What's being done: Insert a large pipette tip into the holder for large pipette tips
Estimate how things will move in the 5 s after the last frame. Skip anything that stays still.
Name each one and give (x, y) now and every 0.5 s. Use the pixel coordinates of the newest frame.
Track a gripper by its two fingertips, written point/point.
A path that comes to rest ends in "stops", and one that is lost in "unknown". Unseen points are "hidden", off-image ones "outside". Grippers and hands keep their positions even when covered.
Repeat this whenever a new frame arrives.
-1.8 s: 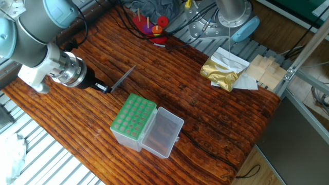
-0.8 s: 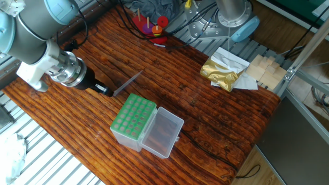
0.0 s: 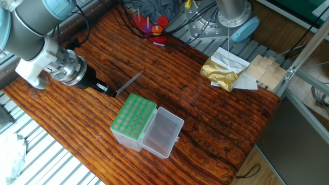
gripper: (116, 96)/(109, 92) (112, 95)/(106, 90) (109, 95)/(103, 89) (106, 94)/(101, 88) (106, 93)/(101, 87) (107, 91)/(102, 86) (111, 94)/(106, 88) (115, 97)/(109, 91) (116, 98)/(111, 92) (117, 96)/(112, 91) (119, 97)/(114, 91)

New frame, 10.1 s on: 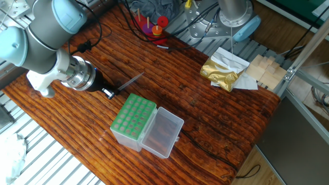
large translucent pipette tip: (127, 84) (126, 85) (126, 84) (122, 81) (114, 79) (102, 76) (91, 73) (83, 66) (73, 63) (57, 70) (54, 82)
gripper: (117, 92)/(117, 92) (117, 93)/(116, 93) (116, 92)/(116, 92) (113, 89)/(113, 89) (101, 86)/(101, 86) (89, 81)/(89, 81) (75, 76)/(75, 76) (69, 70)/(69, 70) (63, 65)/(63, 65) (45, 69)/(45, 69) (44, 82)/(44, 82)

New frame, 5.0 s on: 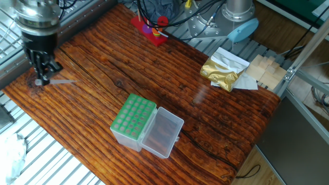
large translucent pipette tip: (54, 82) (60, 81) (62, 83) (61, 84) (58, 85) (62, 87) (70, 90) (73, 91) (71, 89) (68, 84) (70, 83)
gripper: (44, 82)/(44, 82) (50, 83)/(50, 83) (52, 84)/(52, 84) (51, 86)/(51, 86) (45, 86)/(45, 86) (57, 89)/(57, 89) (61, 90)/(61, 89) (62, 92)/(62, 92) (61, 90)/(61, 90) (62, 87)/(61, 87) (64, 87)/(64, 87)

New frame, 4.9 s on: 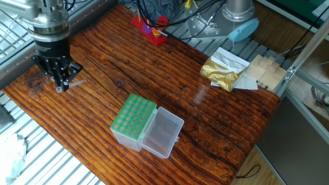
large translucent pipette tip: (69, 86) (72, 74) (79, 68) (89, 72) (102, 85) (102, 86) (95, 89) (79, 97) (81, 89) (86, 69) (82, 75)
gripper: (64, 88)/(64, 88) (64, 82)/(64, 82) (67, 66)/(67, 66) (76, 71)/(76, 71) (90, 85)/(89, 84) (97, 93)/(97, 93) (85, 85)/(84, 85) (66, 95)/(65, 95) (72, 93)/(72, 93) (82, 70)/(82, 70) (76, 76)/(76, 75)

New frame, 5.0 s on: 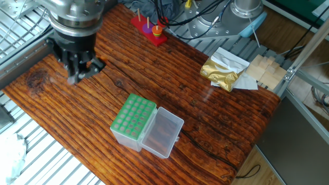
large translucent pipette tip: (82, 75) (78, 96) (85, 101) (90, 102) (91, 102) (92, 102) (95, 104) (99, 104) stops
gripper: (77, 75)/(76, 74) (67, 96)/(67, 96) (71, 97)/(71, 97) (77, 94)/(77, 94) (78, 95)/(78, 95) (79, 93)/(79, 93) (82, 95)/(82, 95) (86, 97)/(86, 96) (88, 95)/(88, 95) stops

